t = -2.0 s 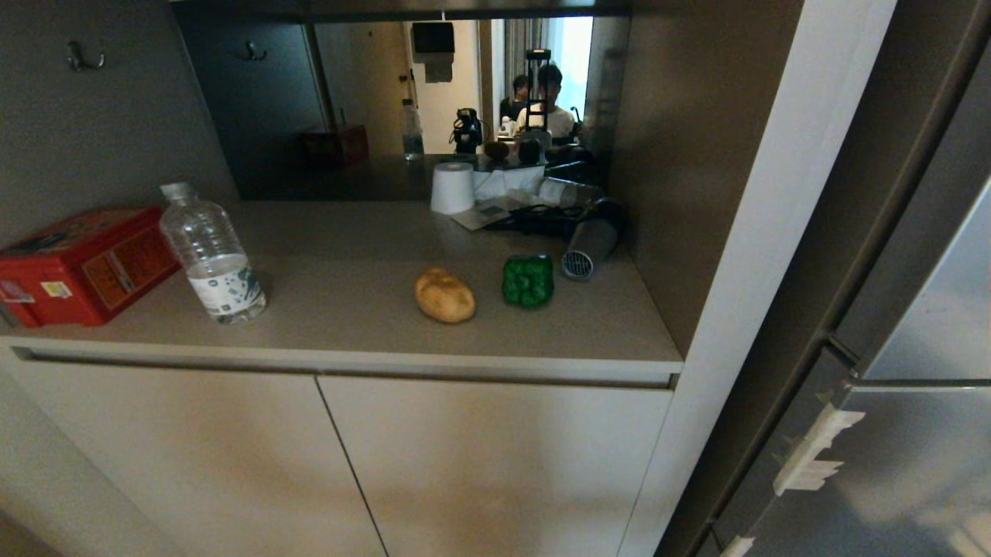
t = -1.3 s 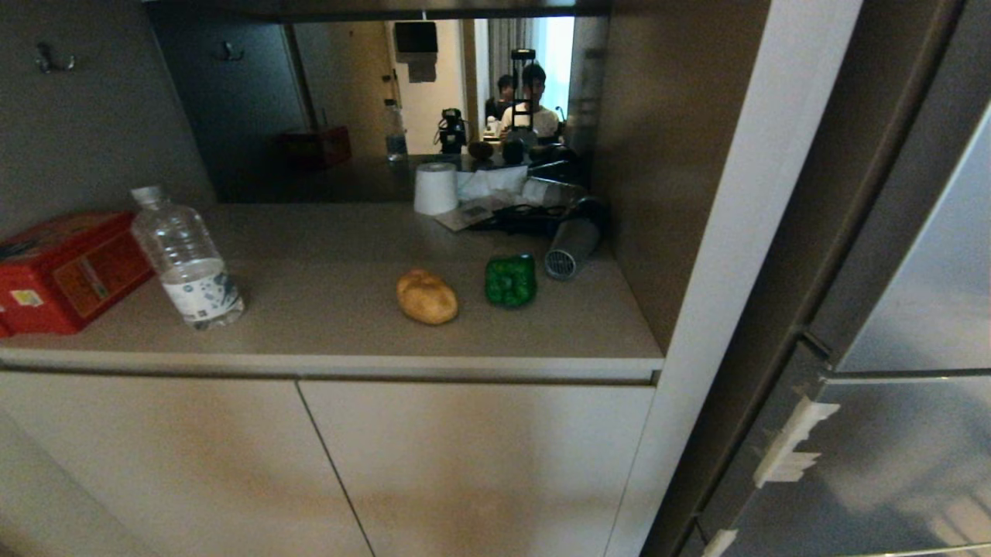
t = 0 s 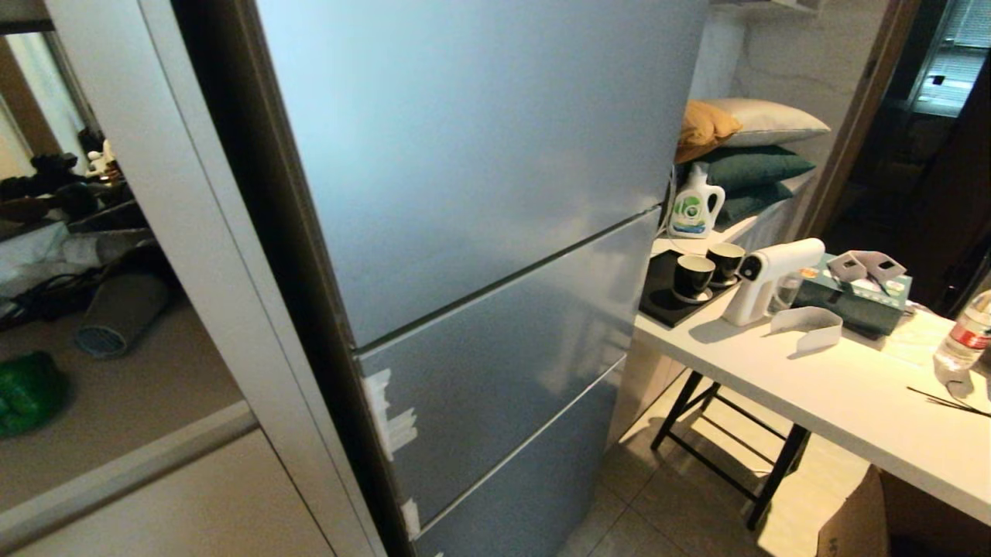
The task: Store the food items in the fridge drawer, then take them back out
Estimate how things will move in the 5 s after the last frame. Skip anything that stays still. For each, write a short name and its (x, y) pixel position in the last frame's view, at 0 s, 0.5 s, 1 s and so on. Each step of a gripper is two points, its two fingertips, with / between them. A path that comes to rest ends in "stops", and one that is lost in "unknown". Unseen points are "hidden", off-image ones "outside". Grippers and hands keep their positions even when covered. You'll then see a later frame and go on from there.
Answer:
silver middle fridge door: (506, 362) (504, 362) (501, 362) (498, 362) (498, 360) (497, 359) (497, 355) (497, 345) (496, 332) (493, 312) (491, 294)

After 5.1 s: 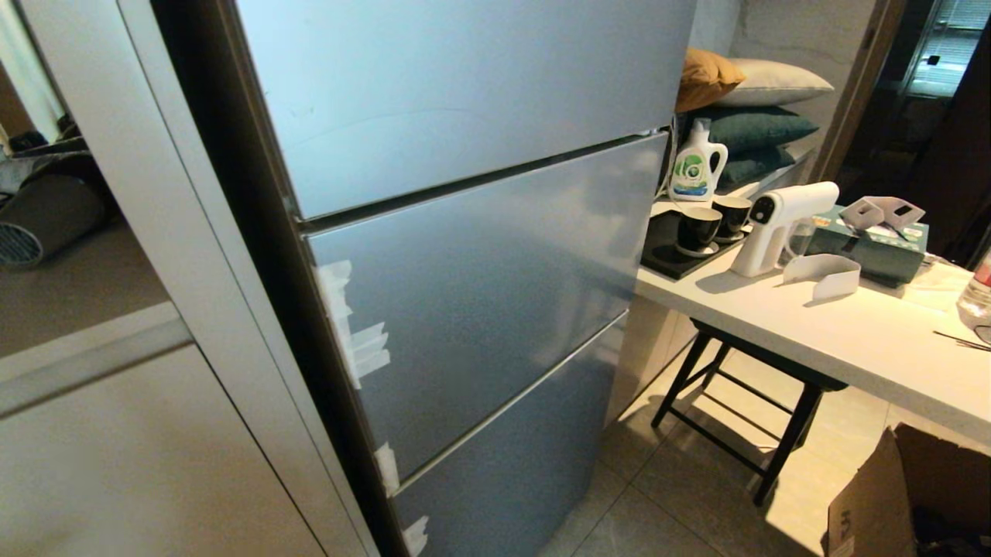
silver middle fridge door: (491, 289) (491, 289) (491, 289) (491, 289) (491, 289) (491, 289) (491, 289) (491, 289) (495, 295) (501, 303) (508, 311)
left gripper: outside outside (194, 348)/(201, 364) (233, 328)/(240, 341) (273, 307)/(279, 319) (310, 288)/(316, 299) (316, 284)/(322, 295) (321, 282)/(327, 293) (338, 299)/(343, 310) (361, 324)/(366, 337) (384, 350)/(389, 364)

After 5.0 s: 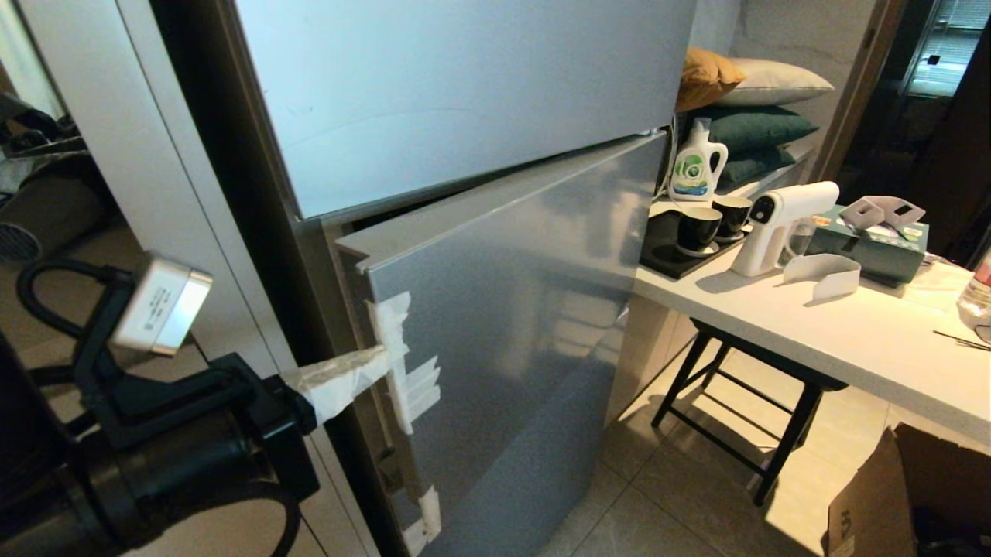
silver middle fridge door: (508, 311) (492, 291) (491, 289) (491, 289) (491, 289) (496, 297) (500, 303) (495, 295) stops
left gripper: (384, 350)/(389, 364) (413, 364)/(418, 381) (320, 296)/(326, 309) (312, 284)/(318, 296) (319, 283)/(325, 294) (338, 297)/(342, 309) (360, 315)/(365, 329) (369, 317)/(376, 333) (349, 302)/(357, 318) (300, 271)/(307, 283) (314, 278)/(320, 289)

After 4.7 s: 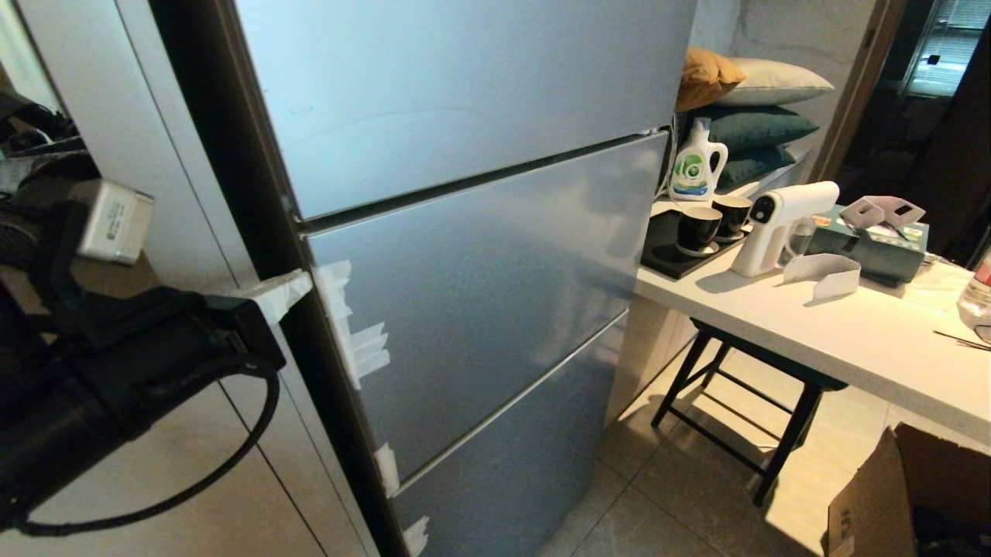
silver middle fridge door: (491, 289) (491, 289) (503, 305) (516, 320) (536, 332) (564, 348) (614, 359) (695, 361) (762, 358) (793, 338) (807, 323)
left gripper: (305, 272)/(311, 285) (323, 282)/(327, 293) (359, 310)/(364, 324) (398, 337)/(403, 353) (456, 361)/(460, 379) (526, 379)/(531, 399) (578, 402)/(583, 422) (612, 440)/(619, 460) (578, 434)/(587, 454) (356, 311)/(368, 331) (123, 435)/(135, 454)

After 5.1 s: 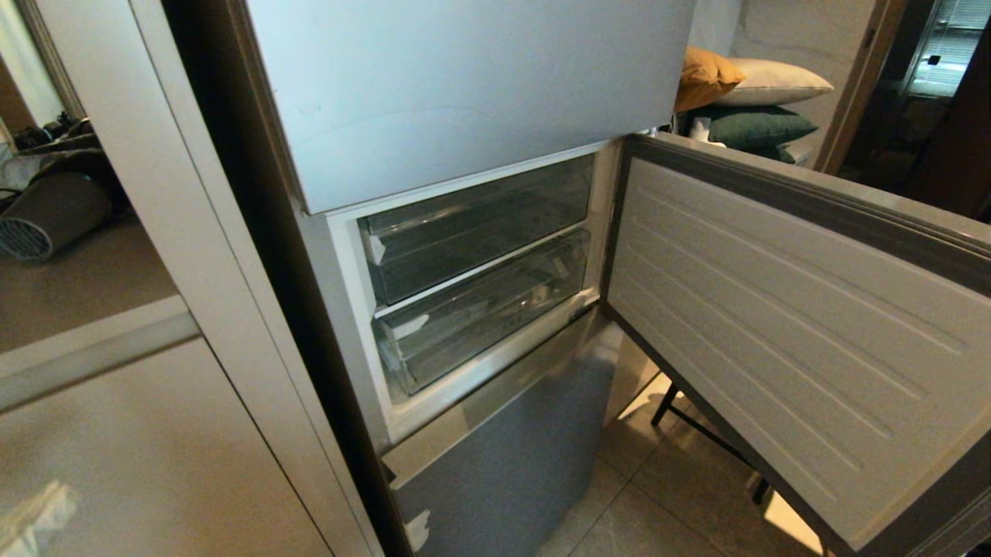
silver middle fridge door: (810, 319) (815, 314) (816, 311) (816, 311) (816, 311) (821, 302) (824, 291) stops

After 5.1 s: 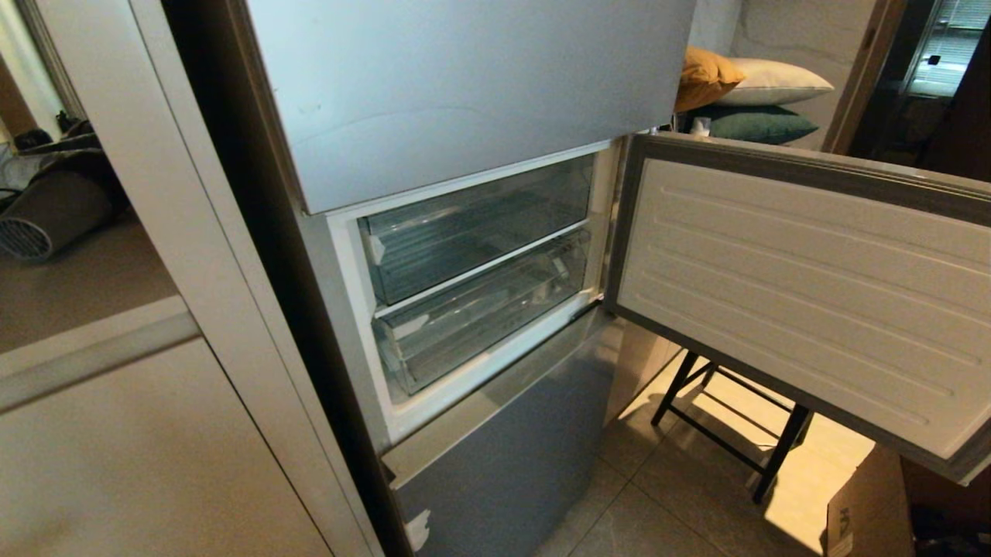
silver middle fridge door: (824, 286) (824, 286) (824, 286) (824, 286) (827, 278) (837, 261) (848, 243) (904, 241) (939, 252) (963, 260) (963, 260)

